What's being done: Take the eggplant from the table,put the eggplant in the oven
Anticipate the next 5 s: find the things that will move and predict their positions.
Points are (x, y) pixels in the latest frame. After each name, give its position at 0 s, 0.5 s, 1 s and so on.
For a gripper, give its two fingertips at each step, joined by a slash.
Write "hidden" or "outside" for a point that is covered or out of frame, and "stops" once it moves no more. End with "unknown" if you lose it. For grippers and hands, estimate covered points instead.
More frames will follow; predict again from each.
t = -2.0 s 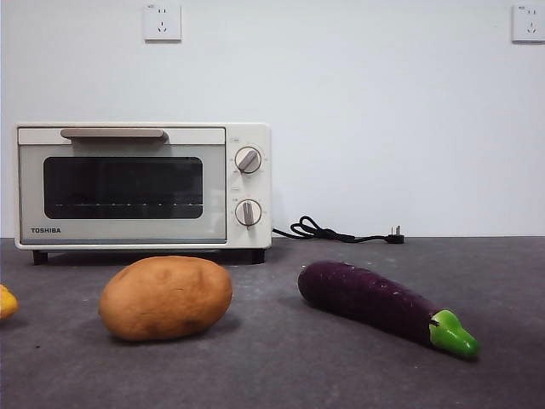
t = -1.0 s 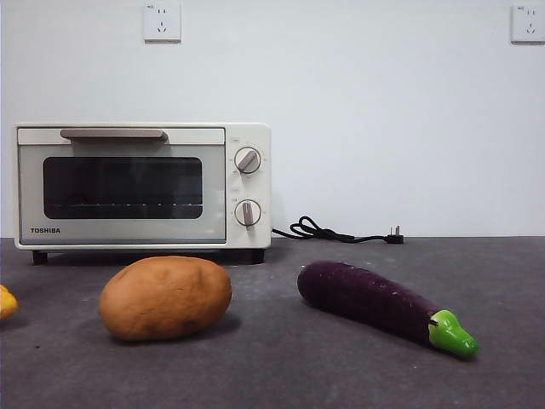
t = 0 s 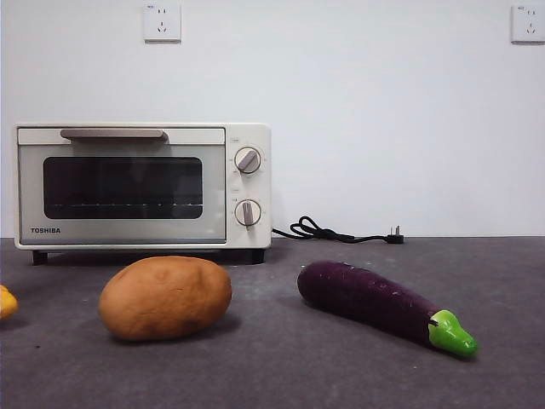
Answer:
oven door with glass window: (122, 186) (122, 186) (122, 186) (122, 186) (122, 186) (122, 186) (122, 186) (122, 186) (122, 186) (119, 186) (113, 193)
left gripper: outside outside outside (68, 52)/(72, 48) (78, 98)/(82, 93) (83, 120)/(86, 115) (83, 128)/(87, 124) (103, 129)/(106, 125) (132, 130)/(135, 127) (139, 134)/(143, 130) (138, 130)/(141, 125)

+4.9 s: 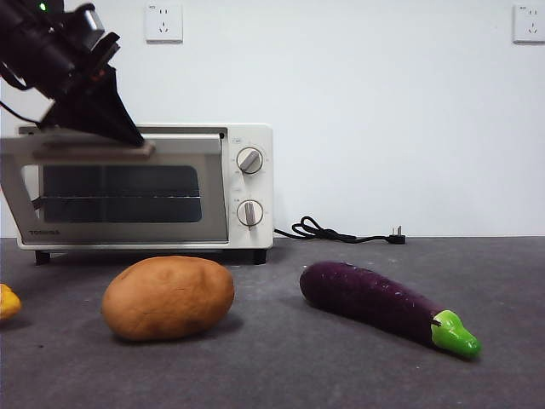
purple eggplant: (381, 306) (381, 306) (381, 306) (381, 306) (381, 306) (381, 306) (381, 306) (381, 306) (381, 306) (362, 262) (255, 141)
oven door with glass window: (115, 189) (107, 209) (103, 242) (102, 250) stops
left gripper: (141, 147)/(144, 141) (127, 67)/(131, 62) outside outside outside outside outside outside outside outside outside
right gripper: outside outside outside outside outside (404, 82)/(484, 142) (374, 256)/(460, 286) (388, 302)/(448, 306) (399, 329)/(435, 318) (387, 282)/(410, 273) (275, 149)/(307, 161)

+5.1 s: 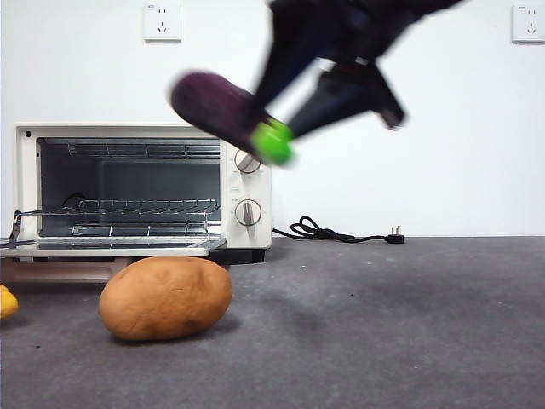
purple eggplant: (229, 115) (117, 87) (64, 132) (66, 153) (133, 171) (155, 169) (160, 174) (153, 194) stops
right gripper: (248, 120)/(282, 138) (113, 95)/(150, 122) (47, 129)/(74, 157) (45, 146)/(58, 172) (108, 167)/(118, 187) (133, 165)/(138, 184) (138, 159)/(150, 183) (132, 153)/(151, 189) (122, 150)/(144, 188) (118, 93)/(147, 132) (166, 16)/(196, 41)

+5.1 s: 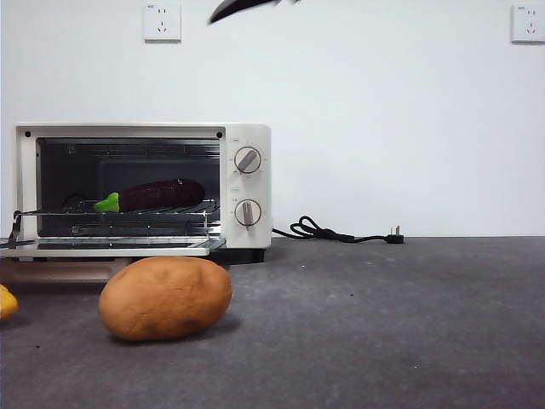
oven door with glass window: (102, 250) (102, 250) (102, 250) (102, 250) (102, 250) (102, 250) (102, 250) (102, 250) (102, 250) (103, 241) (105, 224)

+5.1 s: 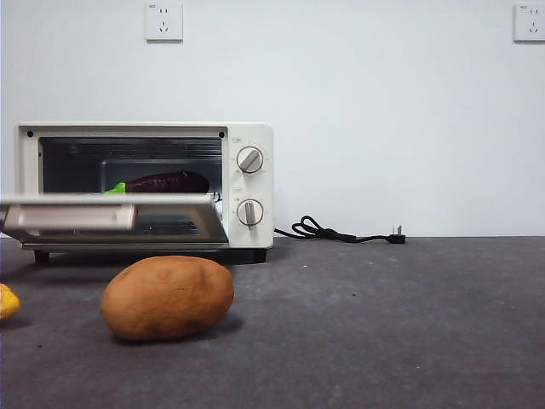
oven door with glass window: (106, 219) (115, 187) (121, 186) stops
left gripper: (1, 227)/(3, 222) (15, 173)/(18, 168) (40, 171)/(42, 166) (26, 123)/(28, 118) (21, 78)/(24, 73) outside outside outside outside outside outside

